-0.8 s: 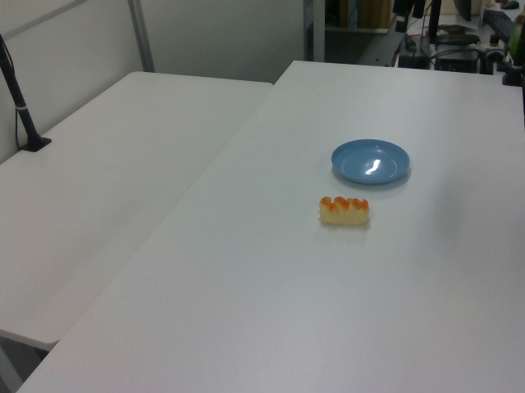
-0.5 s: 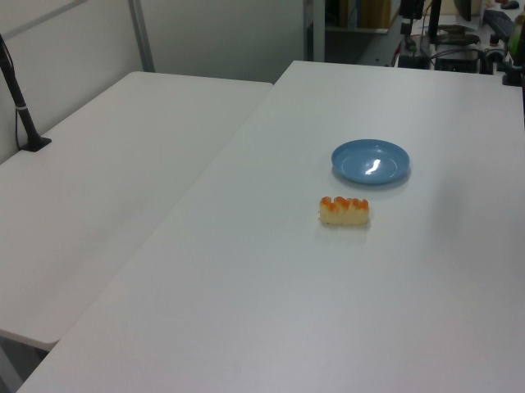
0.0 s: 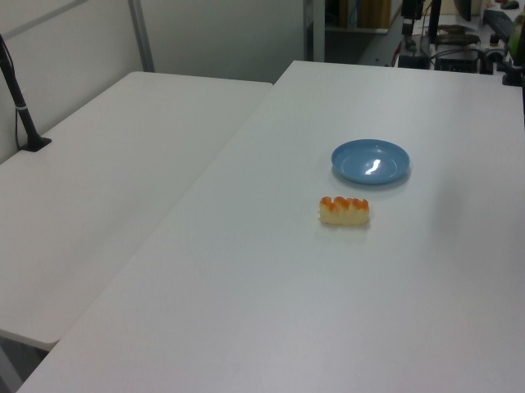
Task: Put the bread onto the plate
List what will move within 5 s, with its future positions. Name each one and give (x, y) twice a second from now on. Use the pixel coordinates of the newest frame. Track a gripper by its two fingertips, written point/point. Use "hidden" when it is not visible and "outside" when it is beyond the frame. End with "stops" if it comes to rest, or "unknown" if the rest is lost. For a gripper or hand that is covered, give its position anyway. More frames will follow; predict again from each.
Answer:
black robot gripper: (407, 34)/(417, 19) (412, 36)/(419, 21) (415, 38)/(421, 22) (416, 38)/(422, 23) (413, 45)/(418, 30) (385, 90)/(392, 74) (355, 141)/(363, 123) (341, 180)/(347, 162) (343, 211)/(344, 191) (339, 216)/(339, 202) (338, 209)/(336, 198)

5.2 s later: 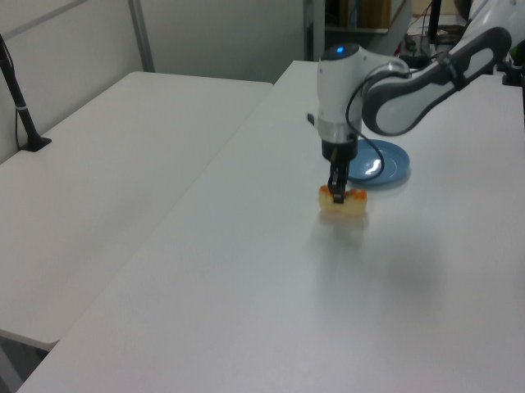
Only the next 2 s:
yellow bread with orange top: (343, 201) (366, 147) (374, 155) (373, 162) (373, 162)
black robot gripper: (338, 202)/(336, 192) (361, 149)/(358, 140) (370, 157)/(366, 149) (368, 162)/(371, 151) (382, 96)/(395, 80)

